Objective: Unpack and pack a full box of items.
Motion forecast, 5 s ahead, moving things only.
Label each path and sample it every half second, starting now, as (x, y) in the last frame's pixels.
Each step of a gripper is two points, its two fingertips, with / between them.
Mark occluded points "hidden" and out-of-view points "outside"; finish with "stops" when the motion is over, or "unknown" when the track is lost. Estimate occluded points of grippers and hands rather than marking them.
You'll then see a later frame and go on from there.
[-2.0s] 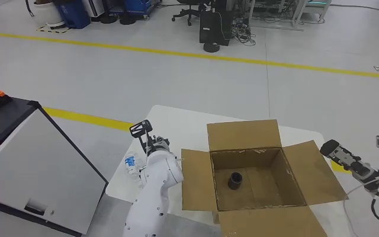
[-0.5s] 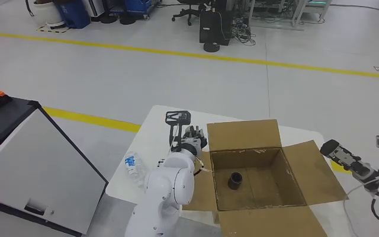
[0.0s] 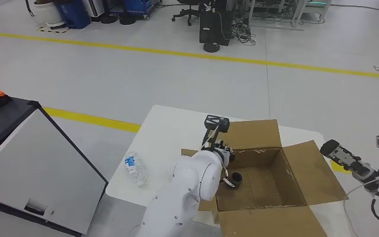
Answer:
dark metal cylinder: (235, 181) (235, 181) (235, 181) (235, 181) (235, 181) (234, 181) hidden (239, 180) (244, 182) stops
small metal part: (224, 146) hidden hidden hidden hidden hidden hidden hidden hidden hidden (210, 182)
left gripper: (221, 142)/(227, 144) (223, 150)/(230, 152) (226, 158)/(233, 160) (228, 166)/(235, 168) (222, 173)/(229, 174) (217, 177)/(224, 178) (214, 177)/(230, 178) (212, 174)/(240, 175) (215, 164)/(243, 165) (202, 156)/(232, 156) (165, 153)/(198, 153)

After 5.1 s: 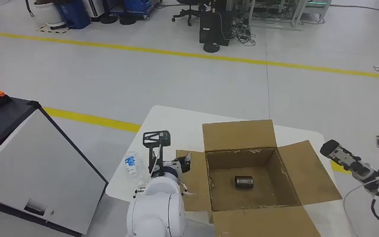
left gripper: (156, 153)/(190, 152) (157, 153)/(191, 153) (131, 148)/(165, 145) (121, 146)/(152, 145) (120, 147)/(149, 146) (119, 148)/(148, 147) (120, 152)/(148, 150) (123, 156)/(149, 153) (122, 161)/(146, 157) (123, 166)/(143, 160) (127, 169)/(144, 162)

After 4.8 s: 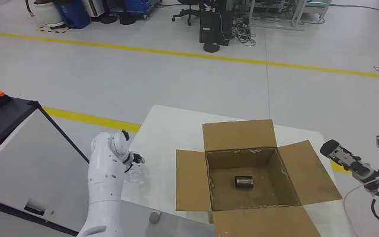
clear plastic water bottle: (136, 169) (136, 169) (136, 169) (136, 167) (136, 160) (139, 154) (142, 152) (150, 151) (182, 150) (188, 149) (189, 146)
small metal part: (210, 182) (210, 182) (210, 182) (210, 182) (210, 182) (210, 182) (210, 182) (211, 182) (216, 179) (229, 176) (235, 174)
left gripper: (127, 169)/(144, 162) (128, 170)/(144, 163) (130, 171)/(143, 165) (130, 169)/(141, 165) (130, 161)/(140, 158) (133, 154)/(143, 154) (136, 151)/(148, 153) (144, 150)/(155, 153) (176, 148)/(186, 155) (182, 148)/(192, 156) (184, 144)/(194, 153)

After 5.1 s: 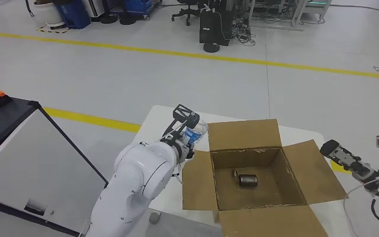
clear plastic water bottle: (189, 145) (224, 146) (245, 155) (253, 164) (254, 165) (258, 171) (259, 177) (257, 181) (255, 184) (254, 187) (250, 193)
left gripper: (184, 143)/(194, 152) (218, 144)/(229, 152) (241, 151)/(250, 158) (248, 158)/(257, 165) (249, 159)/(258, 166) (253, 165)/(262, 171) (254, 171)/(263, 175) (255, 174)/(263, 180) (256, 177)/(262, 186) (257, 180)/(261, 190) (258, 178)/(262, 193)

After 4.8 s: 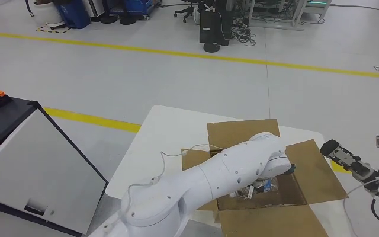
clear plastic water bottle: (254, 188) (244, 201) stops
left gripper: (258, 181)/(262, 191) (258, 174)/(263, 195) (271, 159)/(280, 180) (265, 153)/(275, 170) (266, 153)/(275, 170) (275, 156)/(283, 171) (285, 158)/(291, 171) (294, 161)/(299, 172) (290, 162)/(294, 172) (282, 165)/(286, 174) (261, 174)/(265, 182)

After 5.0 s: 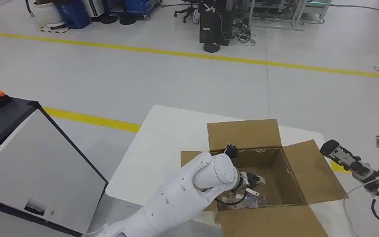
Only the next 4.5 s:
open cardboard box: (259, 180) (252, 180) (249, 180) (249, 180) (249, 180) (249, 180) (249, 180) (249, 180) (249, 180) (252, 180)
clear plastic water bottle: (244, 201) (238, 200) stops
left gripper: (261, 174)/(265, 182) (238, 165)/(242, 174) (229, 151)/(232, 161) (236, 142)/(239, 147) (222, 146)/(226, 151) (210, 149)/(213, 153) (199, 149)/(202, 153) (192, 150)/(196, 154) (186, 147)/(189, 151) (195, 149)/(198, 153)

